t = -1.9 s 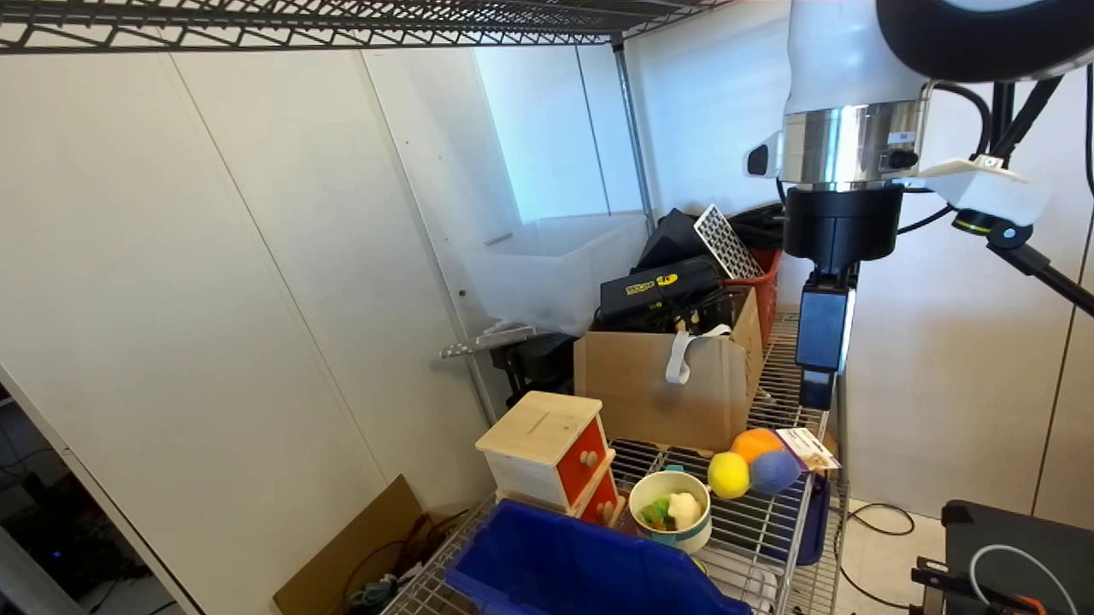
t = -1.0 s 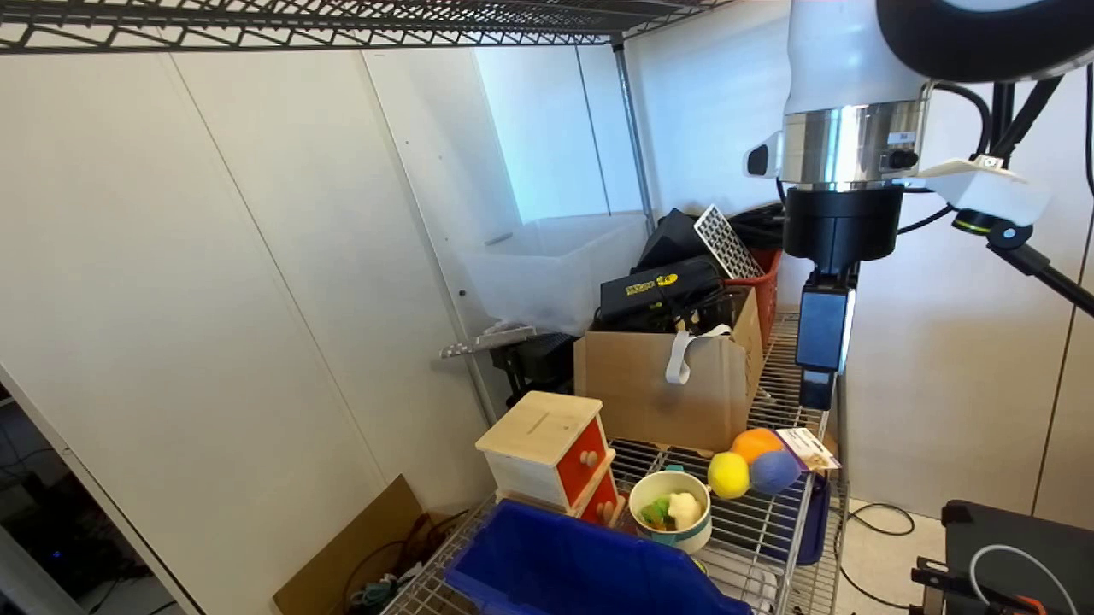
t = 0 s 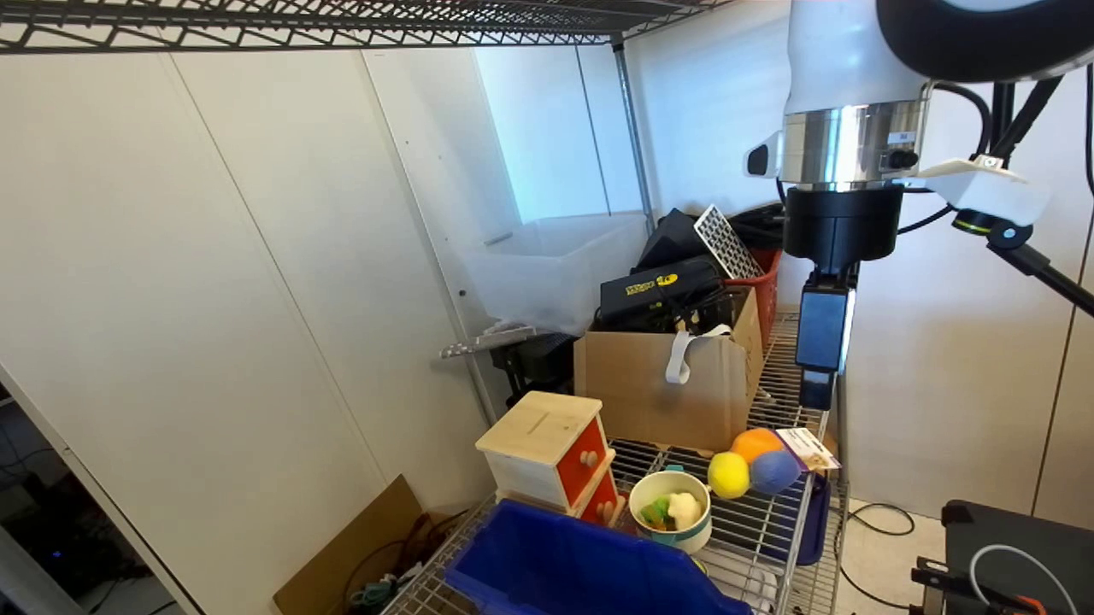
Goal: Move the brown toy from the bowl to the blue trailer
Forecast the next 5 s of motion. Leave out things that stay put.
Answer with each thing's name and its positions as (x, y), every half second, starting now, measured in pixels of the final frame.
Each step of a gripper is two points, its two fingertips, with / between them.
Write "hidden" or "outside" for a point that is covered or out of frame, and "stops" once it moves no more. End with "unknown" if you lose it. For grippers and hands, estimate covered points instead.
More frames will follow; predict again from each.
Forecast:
gripper: (827, 360)/(816, 404) (827, 360)/(816, 404) (827, 360)/(816, 404) (827, 360)/(816, 404) (827, 360)/(816, 404) (807, 373)/(794, 420) (761, 407)/(742, 454) (745, 428)/(723, 473) (738, 428)/(714, 470) (746, 430)/(717, 471) (739, 445)/(702, 484)

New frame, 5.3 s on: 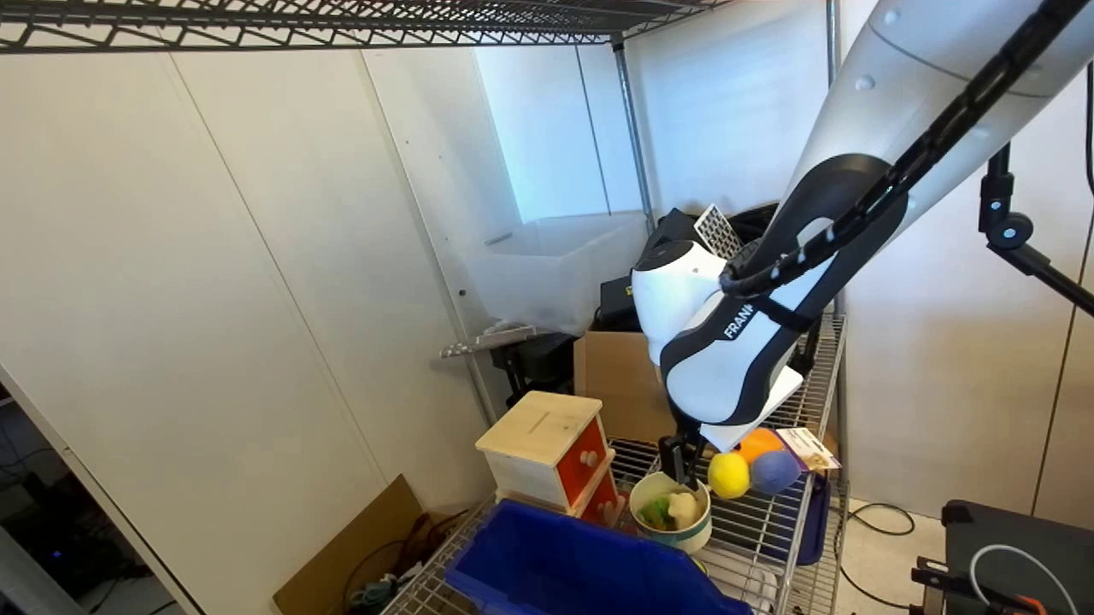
gripper: (733, 448)/(694, 485) (724, 459)/(689, 499) (708, 460)/(681, 505) (694, 469)/(668, 512) (697, 473)/(671, 516) (692, 476)/(666, 519) (691, 477)/(665, 518) (681, 477)/(654, 517) (680, 485)/(653, 527) (684, 493)/(658, 533) (681, 507)/(669, 526)

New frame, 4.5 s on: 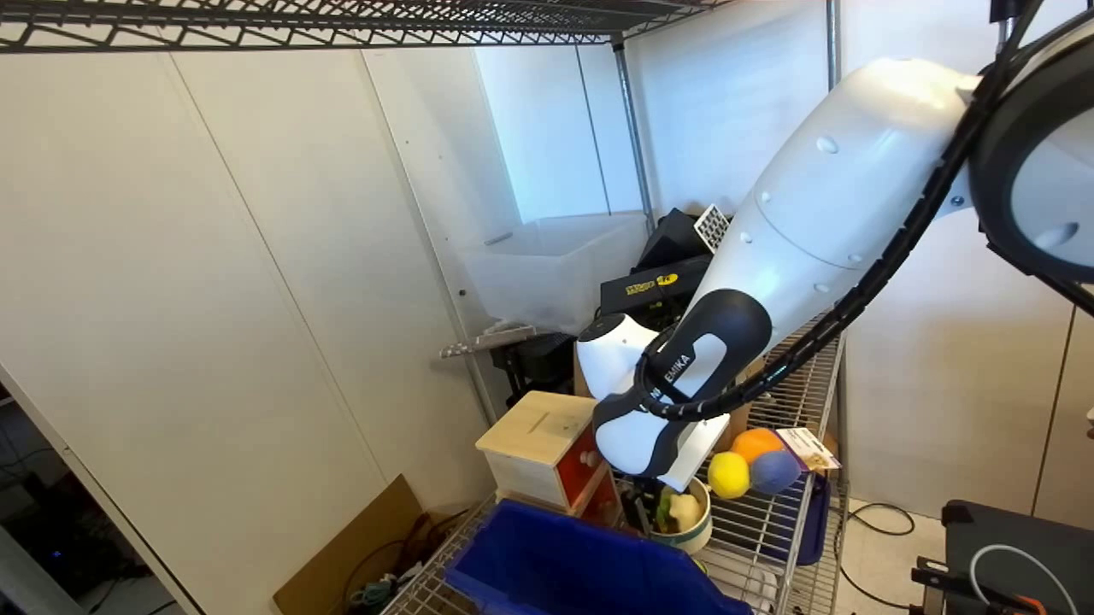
brown plush toy: (667, 526) (668, 526) (668, 525) (664, 517) (659, 508) (646, 493) (636, 485) (630, 482) (619, 500) (613, 536) (576, 605)
gripper: (684, 493)/(659, 533) (680, 508)/(670, 525) (677, 517)/(677, 517) (667, 507)/(667, 508) (653, 491)/(653, 491) (644, 479)/(644, 479) (632, 463)/(632, 463) (624, 455)/(624, 455) (613, 471)/(613, 472) (604, 510)/(603, 511) (612, 507)/(589, 537)

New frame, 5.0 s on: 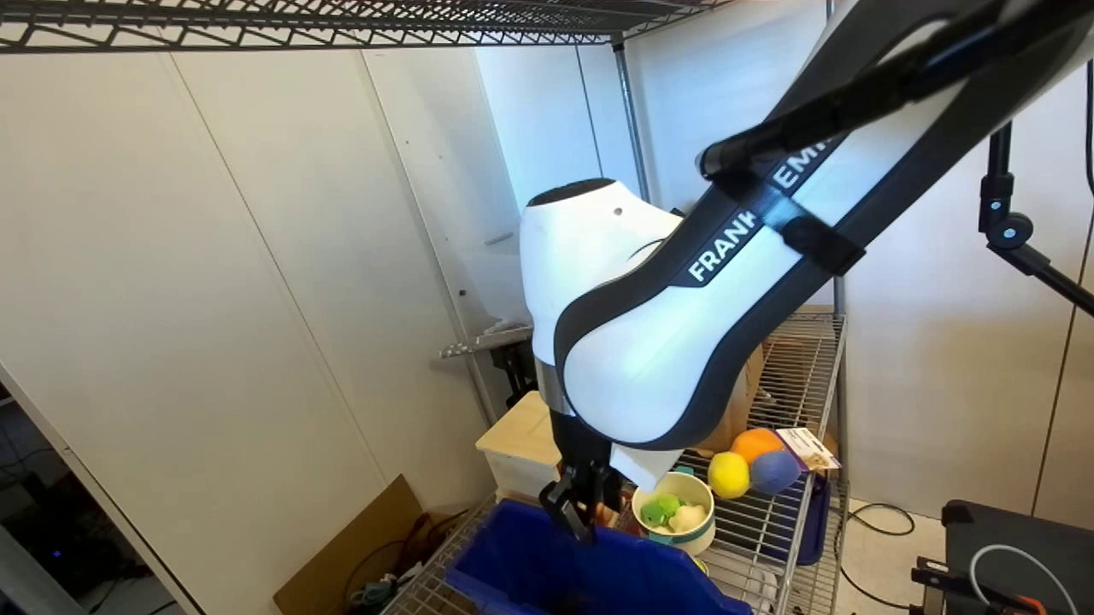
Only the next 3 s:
gripper: (612, 507)/(589, 537) (634, 487)/(590, 543) (679, 474)/(640, 531) (727, 475)/(696, 541) (759, 460)/(728, 525) (778, 441)/(742, 500) (781, 441)/(745, 499)

